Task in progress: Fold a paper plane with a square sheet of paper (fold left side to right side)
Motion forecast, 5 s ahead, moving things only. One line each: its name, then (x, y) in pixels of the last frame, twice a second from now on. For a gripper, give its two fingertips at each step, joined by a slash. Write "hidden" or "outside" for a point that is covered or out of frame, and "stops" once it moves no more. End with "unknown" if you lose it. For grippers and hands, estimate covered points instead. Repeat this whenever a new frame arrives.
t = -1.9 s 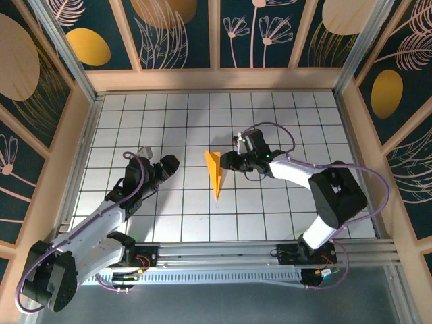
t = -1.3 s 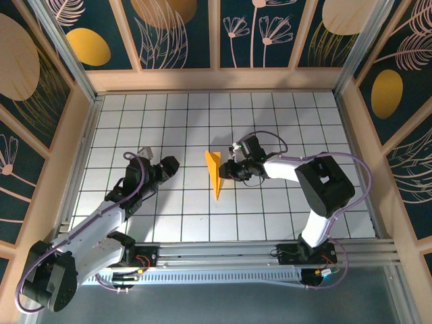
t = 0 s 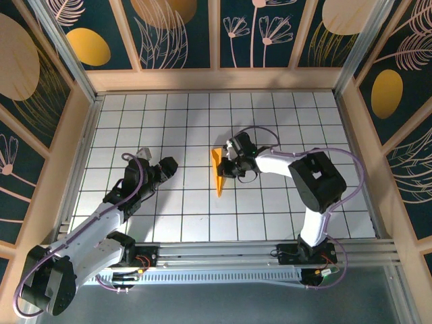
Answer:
orange paper plane: (219, 168) (231, 166) (238, 165) (237, 164) (235, 164) (233, 164) (232, 164) (232, 164) (232, 163) (233, 146) (235, 142)
robot's right gripper: (218, 174)/(218, 174) (234, 163)/(234, 163) (241, 167)/(241, 167) (239, 168)/(242, 167) (237, 167)/(241, 167) (233, 167)/(235, 167) (232, 170)/(236, 169) (232, 171)/(235, 170) (234, 170)/(235, 170) (236, 154)/(236, 154) (236, 148)/(236, 148)

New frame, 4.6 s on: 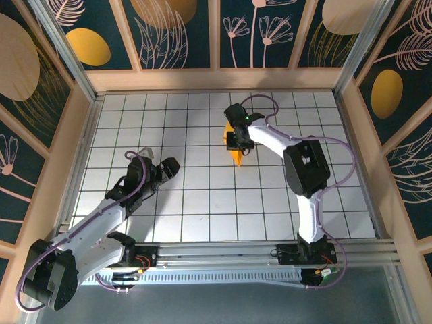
robot's left gripper: (161, 171)/(175, 163) (162, 171)/(176, 162) (162, 171)/(176, 163) (161, 165)/(176, 157) (161, 159)/(178, 150) (140, 152)/(162, 144) (119, 155)/(142, 145) (114, 163)/(137, 153) (111, 165)/(134, 154) (109, 166)/(134, 158) (114, 159)/(139, 154)
robot's right gripper: (236, 148)/(236, 148) (237, 147)/(237, 147) (234, 148)/(241, 148) (235, 149)/(243, 149) (235, 143)/(246, 143) (253, 139)/(275, 142) (298, 141)/(319, 152) (307, 152)/(330, 163) (298, 151)/(321, 157) (292, 148)/(315, 151) (295, 144)/(318, 148)

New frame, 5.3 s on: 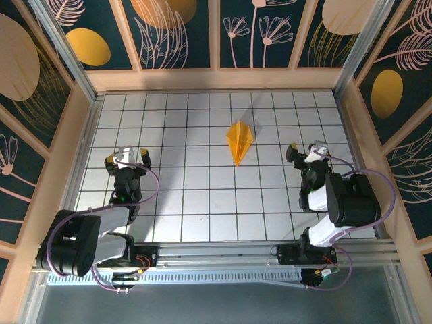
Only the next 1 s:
robot's left gripper: (114, 155)/(140, 150) (106, 154)/(130, 147) (111, 149)/(135, 143)

